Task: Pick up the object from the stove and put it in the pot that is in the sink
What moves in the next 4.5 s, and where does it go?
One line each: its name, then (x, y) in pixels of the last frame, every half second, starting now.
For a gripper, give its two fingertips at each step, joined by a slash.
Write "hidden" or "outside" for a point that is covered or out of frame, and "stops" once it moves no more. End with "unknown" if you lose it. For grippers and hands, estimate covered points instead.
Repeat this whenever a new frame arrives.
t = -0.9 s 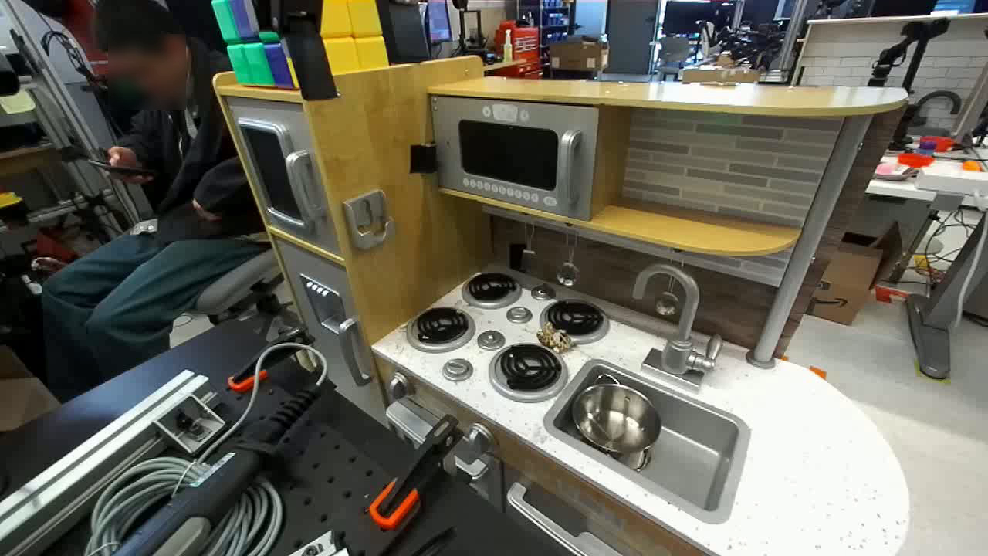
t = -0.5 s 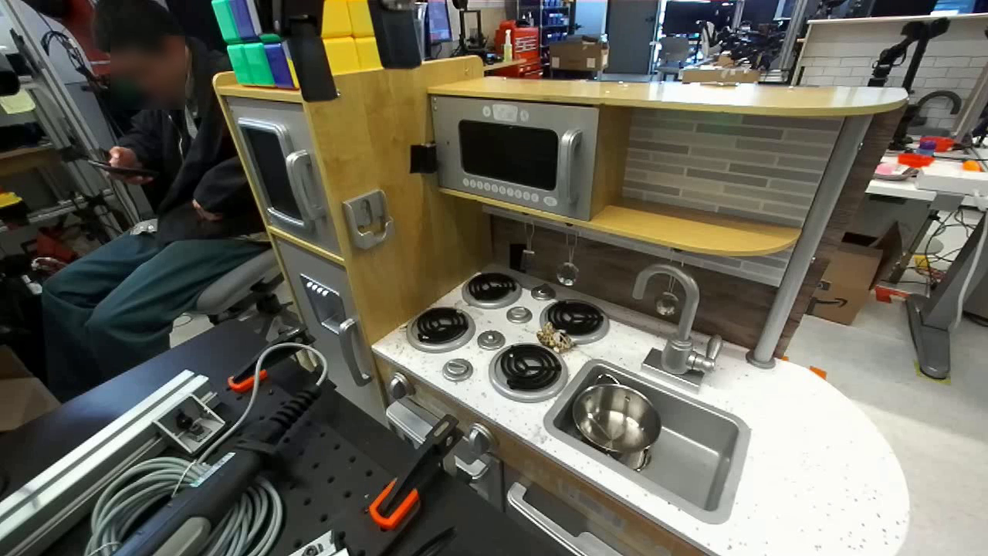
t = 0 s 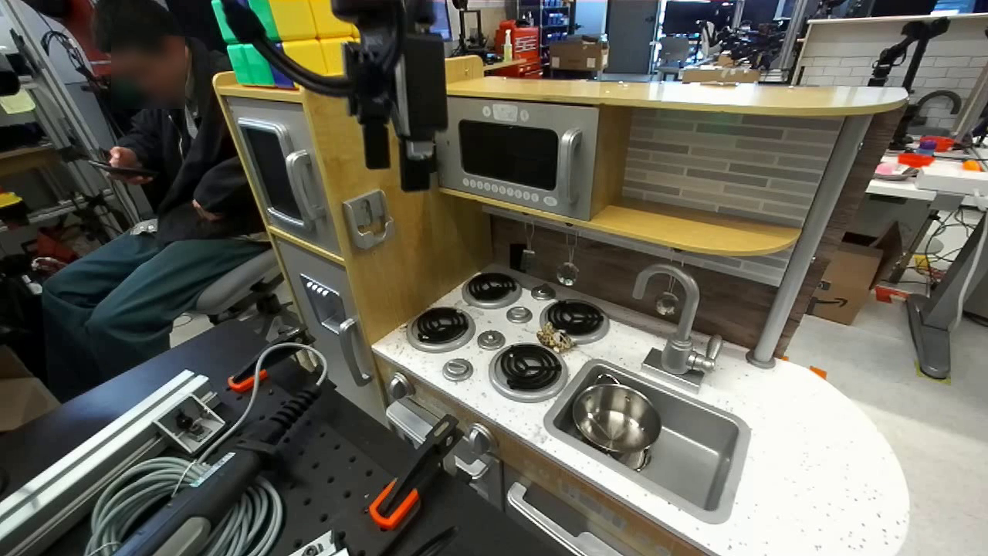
small leopard-print plush toy: (554, 338) (554, 338) (554, 338) (554, 338) (554, 338) (554, 338) (557, 338) (561, 338) (606, 363) (607, 414)
gripper: (416, 188)/(381, 169) (480, 250)/(461, 221) (498, 269)/(483, 241) (522, 296)/(507, 267) (562, 344)/(546, 313) (565, 355)/(553, 323) (566, 345)/(559, 327) (568, 345)/(567, 339) (625, 379)/(624, 373) (631, 394)/(632, 377)

